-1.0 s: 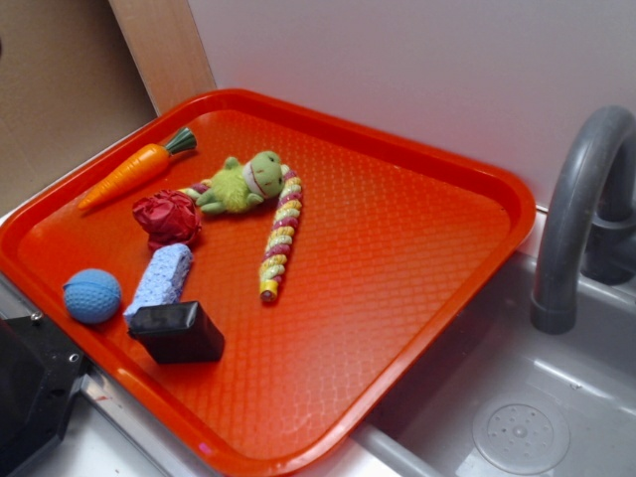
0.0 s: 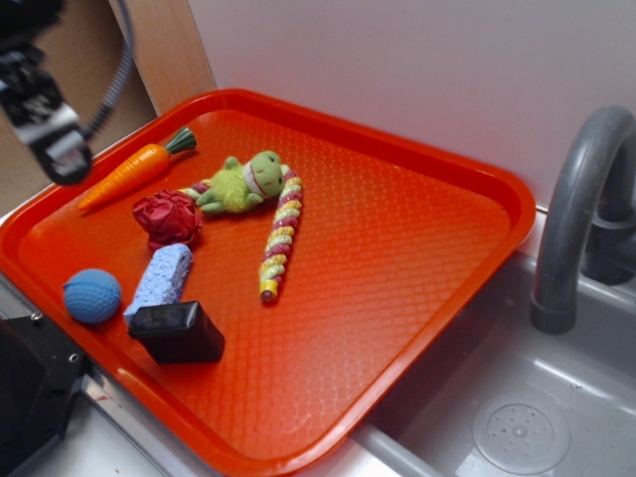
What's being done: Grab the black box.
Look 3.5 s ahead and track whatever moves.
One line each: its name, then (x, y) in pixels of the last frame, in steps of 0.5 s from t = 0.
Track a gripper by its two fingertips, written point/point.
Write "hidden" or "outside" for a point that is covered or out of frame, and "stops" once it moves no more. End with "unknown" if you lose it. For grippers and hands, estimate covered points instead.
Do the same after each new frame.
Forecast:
black box: (177, 333) (177, 333) (177, 333) (179, 334) (182, 334) (184, 335) (148, 211) (111, 87)
robot's right gripper: (48, 128)/(77, 168) (169, 169)/(166, 230) (179, 232)/(154, 304) (160, 276)/(127, 355) (198, 306)/(174, 383) (222, 334)/(209, 383) (225, 239)/(223, 281) (103, 47)/(129, 69)

